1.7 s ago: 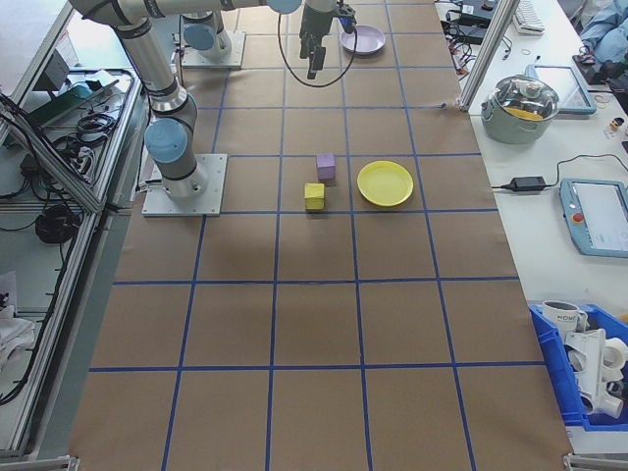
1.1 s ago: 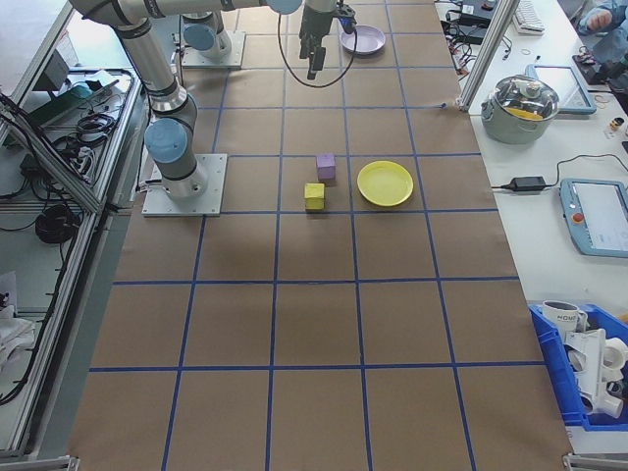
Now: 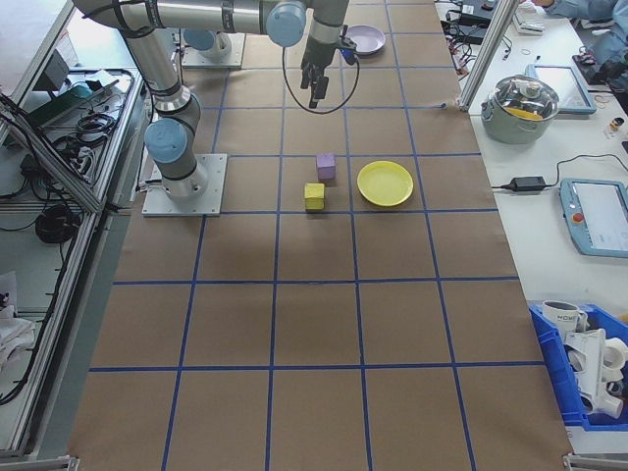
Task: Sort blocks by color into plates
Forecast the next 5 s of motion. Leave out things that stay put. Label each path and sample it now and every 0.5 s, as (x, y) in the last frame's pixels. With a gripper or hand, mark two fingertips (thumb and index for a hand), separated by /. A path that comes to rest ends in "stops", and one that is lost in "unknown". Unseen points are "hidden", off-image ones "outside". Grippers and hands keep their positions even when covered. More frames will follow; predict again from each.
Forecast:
yellow block: (314, 196) (314, 196) (315, 195) (319, 193) (326, 190) (360, 182) (375, 179) (381, 181) (386, 182) stops
person's hand: (538, 4)/(532, 3) (530, 6)/(524, 6) (534, 12)/(529, 13) (567, 29)/(567, 32) (597, 44)/(601, 49) outside outside outside outside outside outside
robot's right gripper: (305, 90)/(312, 108) (305, 143)/(312, 161) (304, 172)/(308, 193) (312, 196)/(313, 202) (323, 187)/(324, 196) (358, 174)/(363, 185) (374, 167)/(386, 186) (377, 162)/(389, 181) (359, 151)/(368, 171) (329, 149)/(335, 168) (318, 165)/(319, 169)

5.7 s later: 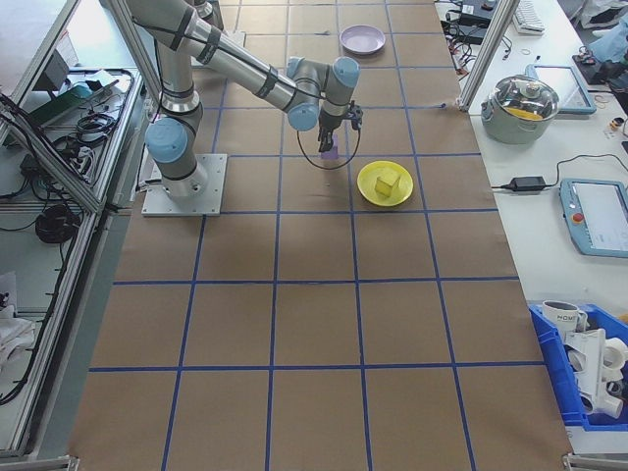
purple block: (329, 147) (325, 120) (321, 92) (319, 74) (319, 74) (319, 74) (319, 74) (319, 74) (319, 74) (322, 69) (336, 49)
robot's left gripper: outside outside outside/(343, 2) outside/(342, 2) outside/(339, 3) (325, 15)/(327, 27) (318, 35)/(320, 47) (317, 51)/(318, 63) (318, 67)/(319, 74) (318, 74)/(318, 74) (325, 56)/(325, 56)
robot's right gripper: (322, 144)/(322, 146) (313, 98)/(312, 101) (313, 67)/(311, 83) (315, 60)/(313, 79) (322, 65)/(319, 84) (315, 76)/(312, 93) (311, 66)/(307, 86) stops

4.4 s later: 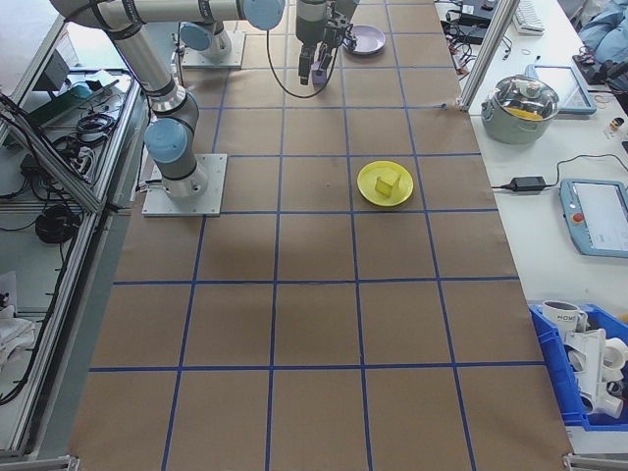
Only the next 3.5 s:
purple block: (319, 74) (333, 53) (347, 33) (358, 22) (362, 31) stops
robot's left gripper: (318, 74)/(318, 74) (321, 65)/(321, 65) (344, 24)/(344, 24) (361, 24)/(361, 24) (363, 23)/(364, 33) (363, 18)/(364, 29) (359, 0)/(363, 12) outside

